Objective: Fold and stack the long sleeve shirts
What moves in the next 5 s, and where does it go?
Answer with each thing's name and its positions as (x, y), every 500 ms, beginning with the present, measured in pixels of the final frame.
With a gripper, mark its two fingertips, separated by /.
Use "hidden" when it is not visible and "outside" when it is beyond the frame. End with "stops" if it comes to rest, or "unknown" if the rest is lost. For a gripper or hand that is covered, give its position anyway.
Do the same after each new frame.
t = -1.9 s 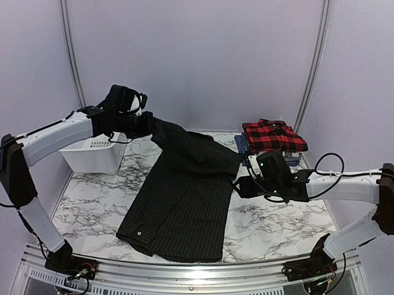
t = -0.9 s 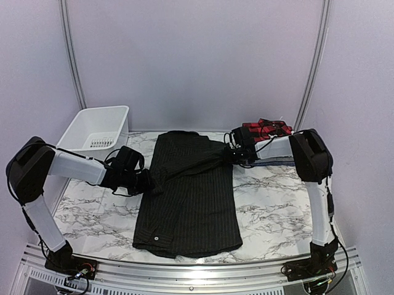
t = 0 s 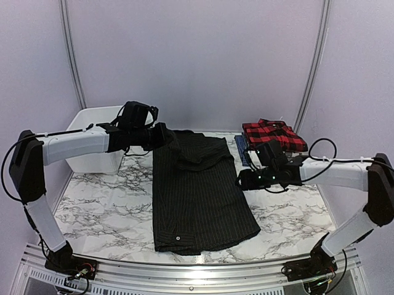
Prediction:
black pinstriped long sleeve shirt: (198, 197) (198, 197) (198, 197) (196, 191) (190, 185) (184, 189) (182, 189) (181, 180) (180, 178) (180, 178) (182, 185)
robot's left gripper: (171, 138)/(171, 138) (172, 134)/(172, 134) (173, 127)/(173, 127) (175, 104)/(175, 104) (151, 87)/(151, 87) (122, 82)/(122, 82) (125, 92)/(125, 92) (131, 65)/(131, 65) (138, 64)/(138, 64) (139, 64)/(139, 64) (146, 82)/(146, 82)
robot's right gripper: (236, 182)/(246, 182) (250, 216)/(259, 216) (255, 226)/(261, 227) (251, 223)/(251, 223) (229, 225)/(229, 225) (214, 228)/(214, 228) (197, 232)/(197, 232) (201, 238)/(201, 238) (187, 233)/(187, 233) (188, 240)/(188, 240) (179, 240)/(184, 238)

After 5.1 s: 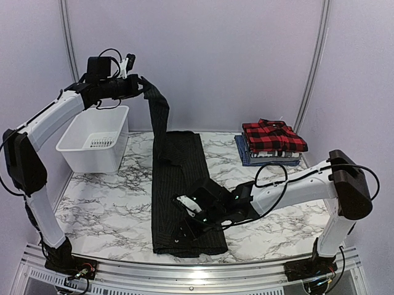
black pinstriped long sleeve shirt: (182, 186) (185, 194) stops
robot's left gripper: (150, 86)/(150, 86) (182, 132)/(182, 132) (195, 186)/(195, 186) (196, 211)/(198, 212) (193, 213)/(200, 214) (176, 159)/(179, 158) (178, 148)/(179, 148) (177, 144)/(180, 143) (168, 130)/(170, 129) (174, 156)/(176, 155) (176, 162)/(177, 162)
robot's right gripper: (175, 237)/(181, 234) (213, 181)/(222, 181) (227, 174)/(236, 174) (227, 180)/(236, 179) (225, 184)/(234, 183) (203, 170)/(209, 169) (192, 165)/(197, 165) (187, 159)/(192, 159) (183, 150)/(187, 151) (183, 145)/(184, 146) (188, 143)/(190, 144)

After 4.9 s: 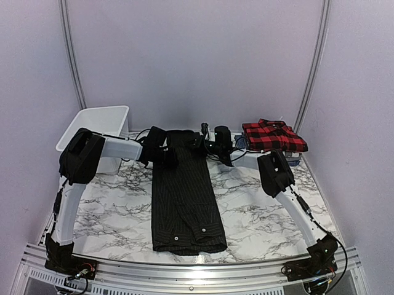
robot's left gripper: (176, 163)/(177, 162) (175, 152)/(181, 150) (169, 166)/(176, 165) (156, 217)/(161, 216) (162, 236)/(166, 236) (158, 236)/(164, 234) (149, 238)/(158, 237) (150, 241)/(158, 240) (154, 242)/(159, 242) (158, 242)/(159, 242) (162, 225)/(162, 225)
robot's right gripper: (188, 143)/(189, 144) (193, 132)/(198, 135) (207, 175)/(213, 176) (205, 217)/(211, 216) (213, 241)/(219, 239) (217, 240)/(223, 238) (224, 232)/(232, 231) (219, 231)/(227, 232) (217, 232)/(224, 233) (218, 234)/(219, 234) (212, 220)/(212, 220)

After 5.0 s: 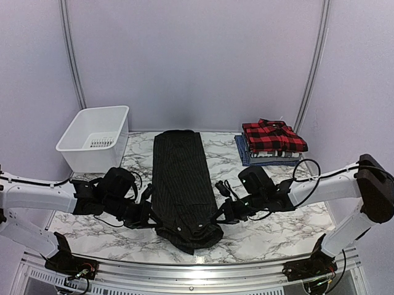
black pinstriped long sleeve shirt: (184, 191) (180, 170) (179, 165) (186, 181) stops
robot's left gripper: (162, 225)/(162, 225) (160, 178)/(160, 178) (163, 175)/(163, 175) (167, 193)/(167, 193) (161, 185)/(161, 185) (148, 180)/(164, 175) (158, 175)/(161, 174) (169, 174)/(169, 174) (171, 171)/(172, 171) (156, 157)/(158, 157) (160, 178)/(160, 178)
robot's right gripper: (212, 220)/(212, 220) (198, 169)/(198, 169) (198, 173)/(198, 173) (211, 188)/(211, 188) (213, 180)/(213, 180) (212, 170)/(223, 171) (201, 172)/(210, 171) (198, 171)/(206, 170) (199, 171)/(209, 168) (183, 170)/(194, 166) (188, 178)/(199, 174)

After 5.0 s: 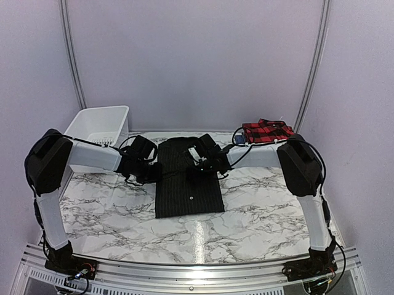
robot's left gripper: (161, 178)/(161, 178) (163, 177)/(163, 177) (164, 175)/(165, 175) (153, 163)/(159, 162) (153, 206)/(158, 206) (152, 218)/(157, 219) (157, 217)/(162, 218) (154, 215)/(161, 216) (159, 217)/(159, 217) (157, 211)/(157, 211) (159, 156)/(159, 156)
robot's right gripper: (188, 177)/(199, 174) (206, 166)/(213, 165) (206, 174)/(214, 173) (213, 170)/(223, 168) (221, 209)/(229, 207) (222, 214)/(229, 211) (220, 211)/(225, 209) (221, 210)/(223, 210) (224, 211)/(224, 211) (222, 206)/(222, 206) (206, 154)/(206, 154)

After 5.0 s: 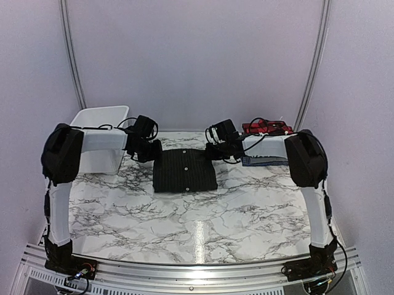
black pinstriped long sleeve shirt: (185, 171) (193, 193) (192, 209) (184, 203) (185, 203) (187, 202) (189, 202) stops
robot's left gripper: (160, 156)/(160, 156) (165, 175)/(165, 175) (157, 184)/(157, 184) (146, 171)/(158, 170) (161, 182)/(163, 181) (166, 216)/(166, 216) (167, 216)/(167, 216) (167, 216)/(167, 216) (165, 214)/(166, 214) (149, 208)/(160, 205) (153, 209)/(163, 206)
robot's right gripper: (207, 154)/(207, 154) (216, 175)/(216, 175) (227, 180)/(227, 180) (220, 168)/(223, 168) (190, 186)/(194, 185) (200, 187)/(207, 186) (189, 196)/(197, 193) (198, 213)/(209, 209) (220, 219)/(228, 217) (221, 212)/(230, 209) (227, 205)/(238, 204)

